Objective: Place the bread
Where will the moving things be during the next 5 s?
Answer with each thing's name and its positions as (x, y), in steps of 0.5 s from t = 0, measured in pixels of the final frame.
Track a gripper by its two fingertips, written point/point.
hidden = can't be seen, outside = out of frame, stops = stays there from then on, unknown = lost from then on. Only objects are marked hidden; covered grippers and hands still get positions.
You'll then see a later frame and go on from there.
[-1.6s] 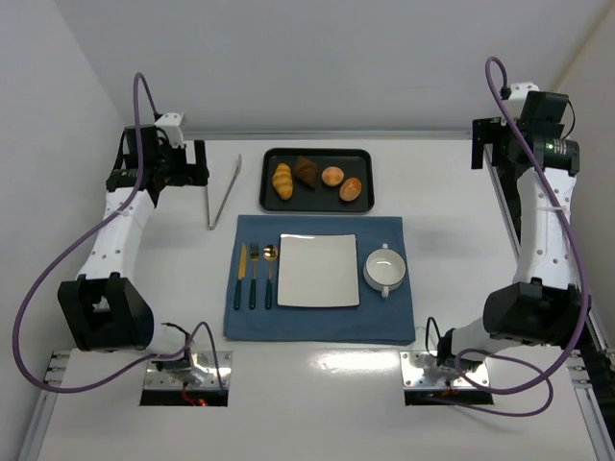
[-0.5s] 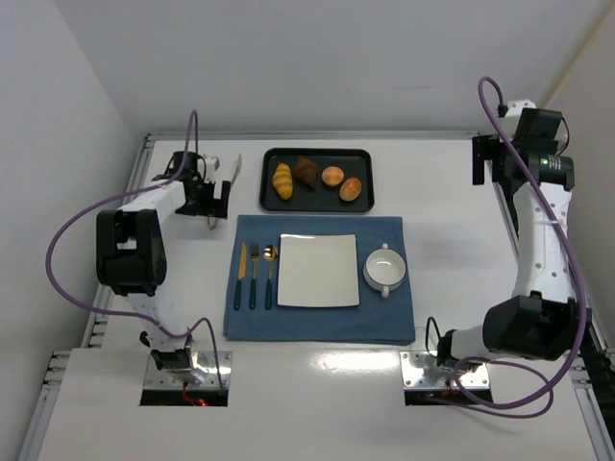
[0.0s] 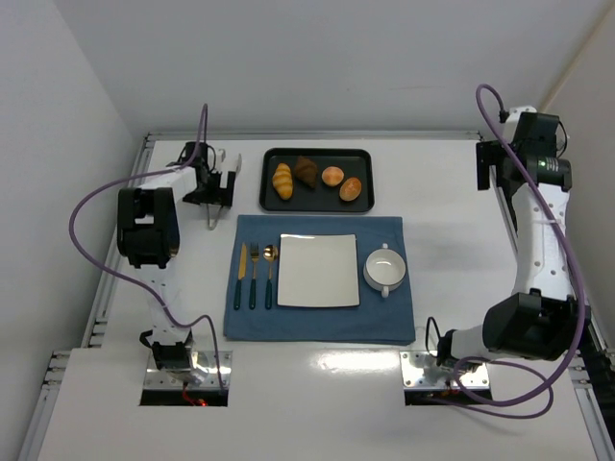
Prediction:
metal tongs: (218, 190) (218, 190) (217, 190) (213, 182) (213, 159) (231, 178) (257, 183) (260, 185) (264, 187) (268, 189) (269, 189)
left gripper: (205, 170)/(232, 172) (206, 167)/(232, 169) (208, 167)/(228, 168) (207, 165)/(217, 167) (204, 142)/(215, 144) (223, 153)/(234, 155) (251, 156)/(261, 160) (257, 159)/(266, 163) (262, 161)/(273, 166) (267, 164)/(282, 169) (270, 166)/(284, 169)
right gripper: (483, 189)/(504, 186) (487, 190)/(506, 187) (490, 190)/(508, 188) (489, 191)/(508, 188) (491, 190)/(508, 189) (492, 192)/(508, 191) (495, 193)/(510, 192) stops

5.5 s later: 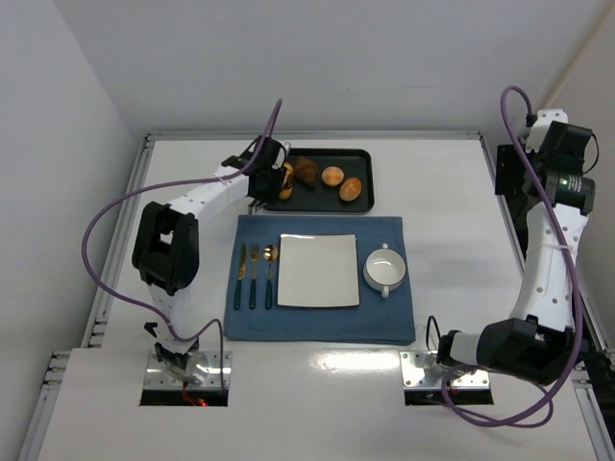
metal tongs: (270, 189) (267, 201) (268, 222) (285, 258) (280, 269) (283, 268) (290, 263) (268, 220) (187, 182) (189, 193) (198, 204)
striped golden croissant: (284, 181) (288, 190) (299, 209) (320, 253) (313, 265) stops
left gripper: (273, 167)/(285, 170) (270, 183)/(279, 187) (271, 207)/(279, 214) (294, 245)/(301, 254) (293, 254)/(299, 264) (296, 253)/(303, 264) (301, 246)/(309, 257) (279, 201)/(288, 212) (191, 157)/(203, 160) (189, 168)/(202, 170) (198, 180)/(211, 182)
right gripper: (501, 194)/(514, 193) (500, 194)/(514, 193) (498, 194)/(513, 193) (496, 193)/(511, 192) (496, 193)/(510, 192) (496, 193)/(510, 192) (496, 193)/(510, 192) (497, 191)/(511, 190) (494, 194)/(511, 192) (484, 193)/(504, 190) (475, 189)/(497, 185)

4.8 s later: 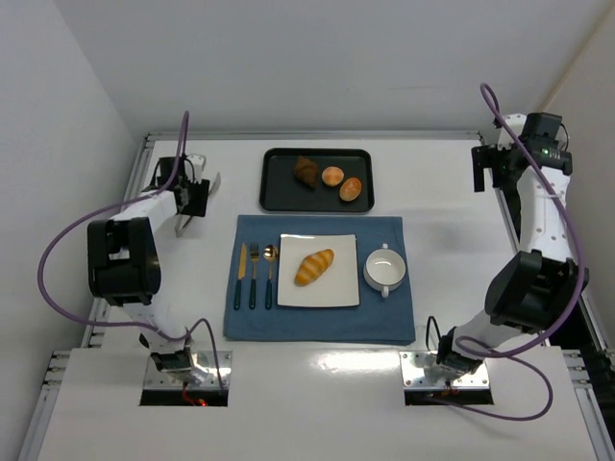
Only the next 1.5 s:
left gripper: (196, 179)/(209, 181) (200, 182)/(213, 183) (191, 182)/(215, 183) (173, 150)/(206, 149)

